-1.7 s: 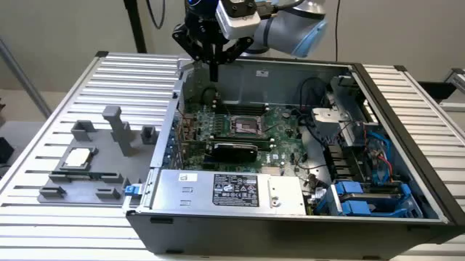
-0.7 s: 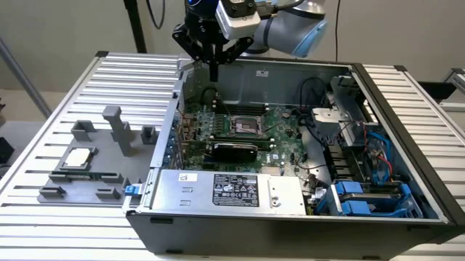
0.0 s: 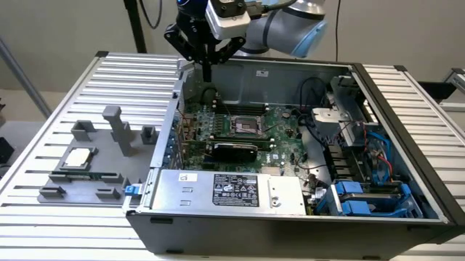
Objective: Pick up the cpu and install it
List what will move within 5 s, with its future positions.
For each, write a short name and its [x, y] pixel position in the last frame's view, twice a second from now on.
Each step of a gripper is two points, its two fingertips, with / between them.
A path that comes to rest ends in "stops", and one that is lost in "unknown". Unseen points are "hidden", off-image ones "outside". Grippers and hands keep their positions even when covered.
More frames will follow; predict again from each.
gripper: [205, 82]/[204, 82] [192, 83]/[192, 83] [179, 84]/[179, 84] [166, 85]/[166, 85] [152, 87]/[152, 87] [139, 88]/[139, 88] [125, 88]/[125, 88] [113, 89]/[112, 89] [100, 91]/[100, 91] [88, 95]/[88, 95] [77, 98]/[77, 98]

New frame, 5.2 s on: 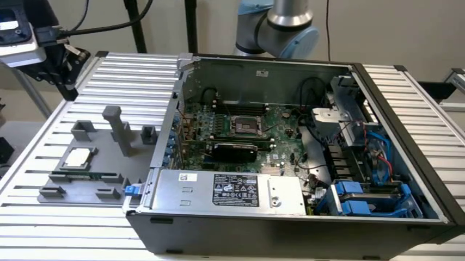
gripper: [73, 100]/[72, 100] [62, 103]/[62, 103] [51, 106]/[51, 106] [50, 107]/[49, 107] [50, 107]/[49, 107] [50, 107]/[49, 107] [53, 107]/[46, 107] [59, 107]/[39, 105] [64, 108]/[34, 106] [67, 111]/[35, 109] [70, 114]/[37, 112]

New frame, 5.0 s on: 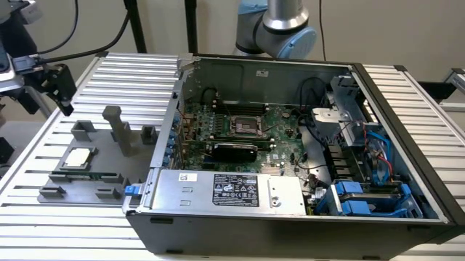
gripper: [70, 114]/[37, 112] [72, 118]/[40, 116] [74, 121]/[42, 120] [76, 124]/[44, 123] [78, 127]/[47, 126] [79, 130]/[49, 129] [81, 133]/[51, 132] [83, 135]/[53, 135] [85, 138]/[55, 138] [86, 141]/[57, 140] [88, 144]/[59, 143]

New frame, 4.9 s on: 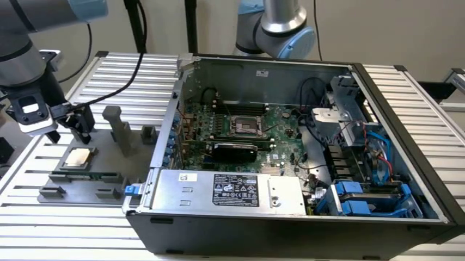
gripper: [87, 143]/[59, 143] [89, 146]/[61, 145] [90, 149]/[63, 148] [92, 151]/[64, 150] [92, 153]/[65, 152] [92, 155]/[64, 154] [92, 156]/[65, 155] stops

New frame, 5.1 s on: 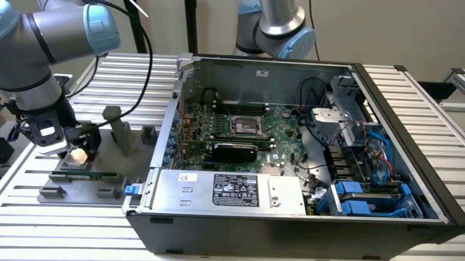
square silver CPU: [78, 157] [78, 157] [78, 157] [78, 157] [78, 157] [76, 155] [72, 148] [67, 142] [62, 136] [60, 128] [57, 120]
gripper: [92, 159]/[65, 158] [91, 159]/[67, 158] [91, 159]/[67, 158] [90, 159]/[68, 158] [89, 159]/[69, 159] [88, 158]/[68, 157] [85, 153]/[64, 152] [81, 146]/[60, 145] [77, 139]/[55, 138] [73, 132]/[50, 131] [68, 124]/[45, 123]

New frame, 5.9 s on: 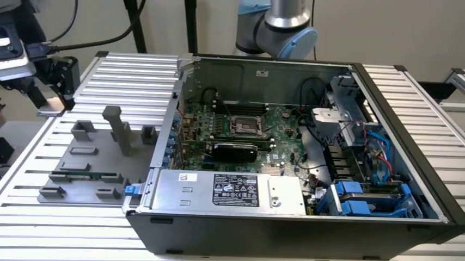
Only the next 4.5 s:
square silver CPU: [52, 107] [63, 103] [74, 99] [85, 97] [98, 95] [109, 93] [121, 92] [134, 91] [145, 89] [155, 88]
gripper: [71, 109]/[46, 107] [79, 103]/[53, 101] [91, 100]/[65, 99] [103, 99]/[78, 98] [115, 98]/[90, 96] [127, 96]/[102, 95] [139, 95]/[114, 93] [150, 93]/[125, 92] [162, 92]/[137, 91] [174, 91]/[149, 90]

